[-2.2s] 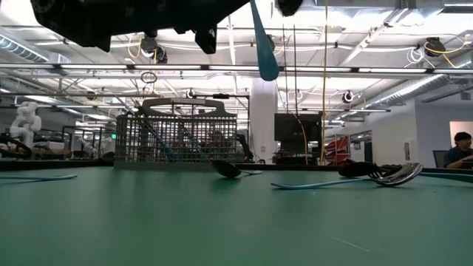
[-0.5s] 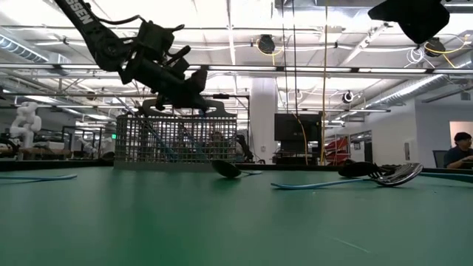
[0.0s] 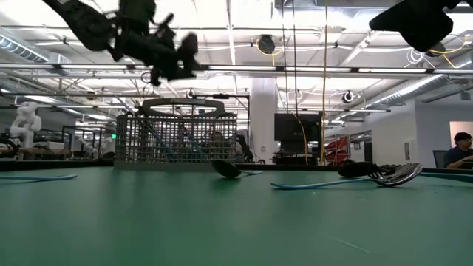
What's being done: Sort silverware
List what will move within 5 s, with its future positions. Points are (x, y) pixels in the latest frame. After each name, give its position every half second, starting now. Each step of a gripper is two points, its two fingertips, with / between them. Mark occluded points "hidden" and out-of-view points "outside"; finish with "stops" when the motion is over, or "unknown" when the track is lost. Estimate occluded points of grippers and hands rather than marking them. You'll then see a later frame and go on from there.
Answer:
blue-handled fork: (420, 175) (420, 175) (420, 175) (420, 175) (420, 175) (404, 176) (389, 178) (377, 171) (379, 129) (380, 88) (358, 54)
shiny blue-handled spoon: (353, 180) (353, 180) (353, 180) (353, 180) (353, 180) (338, 179) (323, 179) (310, 179) (306, 178) (302, 178) (300, 178)
dark blue-handled spoon: (371, 171) (371, 171) (371, 171) (371, 171) (371, 171) (368, 171) (365, 172) (369, 172) (403, 173) (437, 173) (433, 175)
robot's left gripper: (198, 77)/(206, 71) (238, 50)/(241, 38) (320, 96)/(329, 89) (371, 99)/(383, 93) (364, 133)/(377, 131) (373, 164)/(387, 164) (377, 174)/(391, 175) (366, 189)/(373, 190) (383, 157)/(383, 157) (401, 63)/(402, 63) (365, 53)/(365, 52)
robot's right gripper: outside/(372, 25) (393, 10)/(380, 41) (412, 51)/(402, 78) outside outside outside outside outside outside outside outside

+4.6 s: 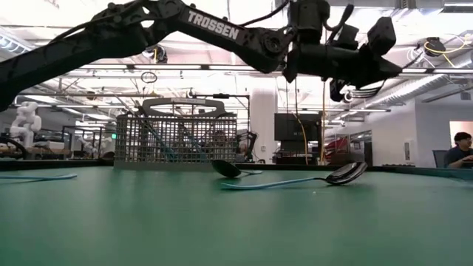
blue-handled fork: (381, 80) (353, 48) (325, 16) (216, 37) (183, 80) (185, 107) (187, 118) (189, 126) (190, 133) stops
dark blue-handled spoon: (443, 173) (431, 175) (418, 177) stops
robot's left gripper: (403, 64)/(403, 64) (353, 41)/(353, 40) outside (228, 40)/(228, 41) (183, 77)/(182, 77) (186, 113)/(186, 113) (194, 120)/(190, 122) (201, 102)/(195, 106) (223, 93)/(221, 93) (233, 104)/(234, 107) (226, 101)/(227, 106)
robot's right gripper: outside outside outside outside outside/(472, 81) outside/(470, 81) outside/(468, 86) stops

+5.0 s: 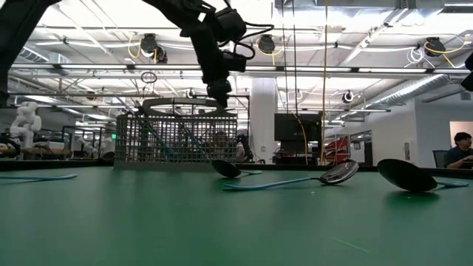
grey cutlery basket: (176, 139) (176, 139) (176, 139) (176, 139) (166, 139) (157, 139) stops
blue-handled utensil: (194, 140) (194, 140) (194, 140) (194, 140) (185, 140) (176, 140) stops
blue-handled fork: (191, 134) (191, 134) (191, 134) (191, 134) (182, 134) (173, 134) stops
robot's left gripper: (226, 101)/(227, 106) (224, 100)/(226, 105) (236, 99)/(237, 104) (257, 105)/(258, 110) (230, 113)/(231, 118) (213, 99)/(212, 105) (180, 81)/(181, 86) (155, 78)/(159, 77) (188, 57)/(187, 48) (218, 81)/(220, 75) (245, 119)/(254, 114)
robot's right gripper: outside/(471, 86) outside outside outside outside outside outside outside (395, 63)/(387, 82) (368, 76)/(365, 92) (369, 90)/(361, 102)

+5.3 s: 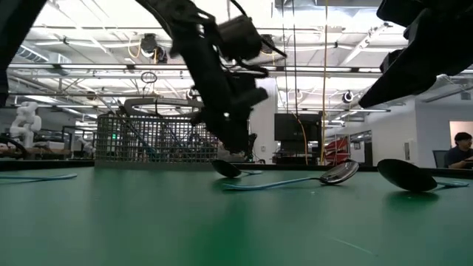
blue-handled spoon: (234, 170) (231, 170) (230, 170) (230, 170) (231, 171) (218, 140) (206, 76) (200, 82) (194, 88) (195, 100) (200, 115)
robot's left gripper: (238, 150)/(247, 149) (244, 168)/(252, 169) (228, 166)/(236, 168) (235, 168)/(243, 169) (233, 184)/(237, 185) (218, 147)/(218, 147) (203, 79)/(203, 79) (188, 77)/(187, 77) (185, 83)/(184, 83) (193, 97)/(193, 98) (198, 101)/(193, 103)
robot's right gripper: (371, 95)/(361, 105) (377, 103)/(366, 111) (377, 104)/(367, 113) (377, 104)/(367, 113) (377, 104)/(367, 113) (377, 104)/(367, 113) (378, 105)/(368, 114) (381, 111)/(371, 118) (381, 113)/(371, 119) stops

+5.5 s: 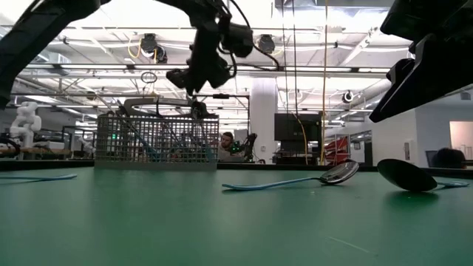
blue-handled spoon: (26, 178) (26, 178) (26, 178) (26, 178) (26, 178) (26, 178) (24, 178) (47, 128) (132, 70) (164, 65) (176, 82)
robot's left gripper: (197, 92)/(190, 95) (193, 67)/(191, 70) (167, 48)/(170, 41) (23, 115)/(16, 115) outside outside outside outside (134, 71)/(134, 71) (165, 65)/(165, 65) (176, 81)/(176, 81)

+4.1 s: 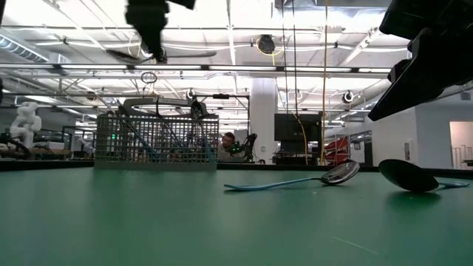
shiny blue-handled spoon: (299, 178) (299, 178) (299, 178) (299, 178) (299, 178) (299, 178) (299, 178) (299, 178) (299, 178) (300, 178) (281, 145)
blue-handled spoon: (157, 57) (165, 67) (179, 86) (190, 102) (199, 118) (202, 129) stops
robot's left gripper: (156, 62)/(156, 62) (165, 66)/(165, 66) (178, 85)/(178, 85) (189, 96)/(189, 96) (197, 100)/(192, 102) (201, 80)/(194, 84) (232, 52)/(233, 52) (282, 73)/(289, 62) (306, 162)/(319, 161) (303, 188)/(315, 190) (303, 179)/(304, 179)
robot's right gripper: (379, 110)/(371, 118) (380, 112)/(372, 119) (378, 112)/(369, 117) (374, 110)/(367, 115) (374, 110)/(367, 116) (374, 110)/(367, 115) (376, 110)/(369, 117) (427, 131)/(409, 142) (429, 140)/(414, 148) (420, 138)/(406, 145) (420, 138)/(406, 145)

